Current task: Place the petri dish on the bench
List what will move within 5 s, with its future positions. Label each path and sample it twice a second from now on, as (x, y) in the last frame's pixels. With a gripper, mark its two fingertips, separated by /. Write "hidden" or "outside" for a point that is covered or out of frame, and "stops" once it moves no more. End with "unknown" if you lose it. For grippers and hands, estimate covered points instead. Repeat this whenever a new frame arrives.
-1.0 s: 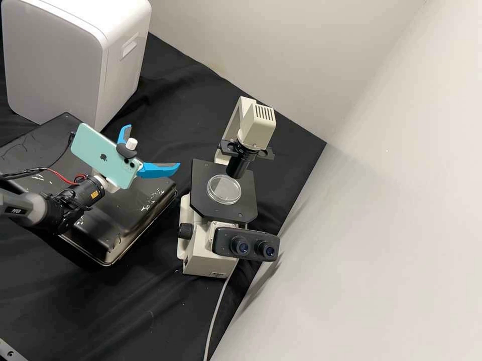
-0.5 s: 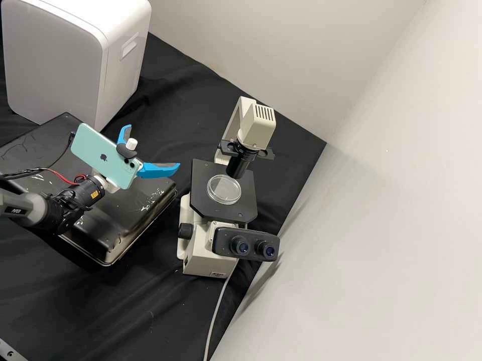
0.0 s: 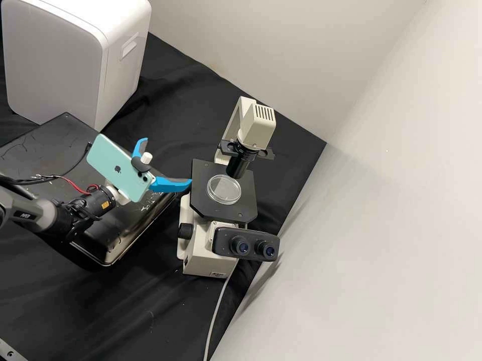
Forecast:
blue two-finger gripper: (147, 138)/(192, 180) (162, 147)/(206, 187) (174, 148)/(215, 191) (186, 154)/(224, 198) (195, 157)/(233, 201) (203, 159)/(241, 202) (210, 159)/(248, 202) (211, 159)/(249, 202) (214, 160)/(248, 199) (218, 162)/(247, 195) (220, 163)/(246, 194)

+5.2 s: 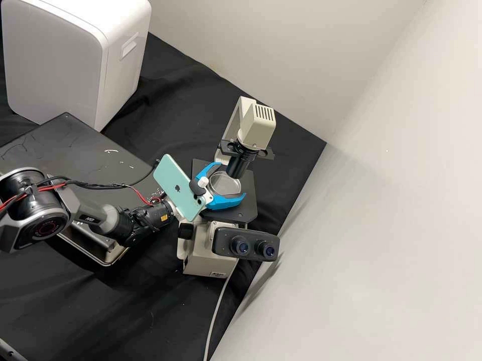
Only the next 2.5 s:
clear petri dish: (224, 185) (213, 180) (187, 174) (157, 160) (142, 159) (138, 167)
blue two-finger gripper: (221, 163)/(246, 193) (210, 158)/(235, 188) (182, 152)/(209, 182) (151, 138)/(181, 165) (133, 136)/(166, 161) (128, 145)/(161, 169)

